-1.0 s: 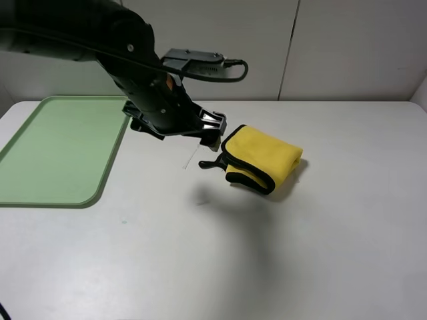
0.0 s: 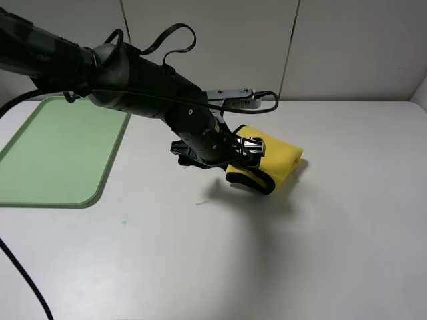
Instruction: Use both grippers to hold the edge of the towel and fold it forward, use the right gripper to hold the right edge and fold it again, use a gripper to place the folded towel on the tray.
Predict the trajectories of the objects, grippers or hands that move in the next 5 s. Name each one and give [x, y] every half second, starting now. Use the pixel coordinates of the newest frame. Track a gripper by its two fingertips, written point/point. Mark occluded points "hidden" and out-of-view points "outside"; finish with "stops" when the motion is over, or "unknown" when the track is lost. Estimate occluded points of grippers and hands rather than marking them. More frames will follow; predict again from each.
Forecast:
yellow towel with black trim: [261, 158] [261, 158] [261, 158] [261, 158] [258, 159] [236, 158] [213, 158] [173, 134] [131, 104] [79, 111] [62, 136]
black robot gripper: [204, 167]/[253, 167] [214, 172]/[259, 163] [219, 174]/[259, 164] [230, 172]/[253, 166] [236, 169]/[241, 166] [214, 161]/[219, 160] [192, 153]/[198, 153] [156, 122]/[162, 124] [114, 87]/[120, 89] [62, 95]/[67, 96] [43, 124]/[49, 124]

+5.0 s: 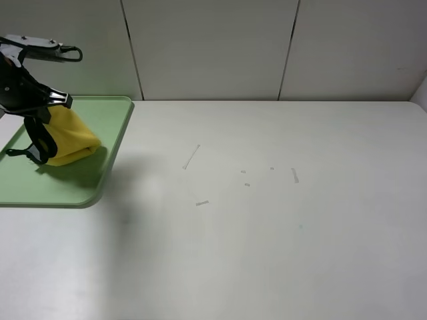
yellow towel with black trim: [61, 135] [64, 144] [62, 146] [59, 149] stops
black robot gripper: [43, 122]/[48, 123] [50, 142]/[55, 141] [40, 146]/[62, 146] [24, 148]/[69, 149] outside outside outside outside outside outside outside

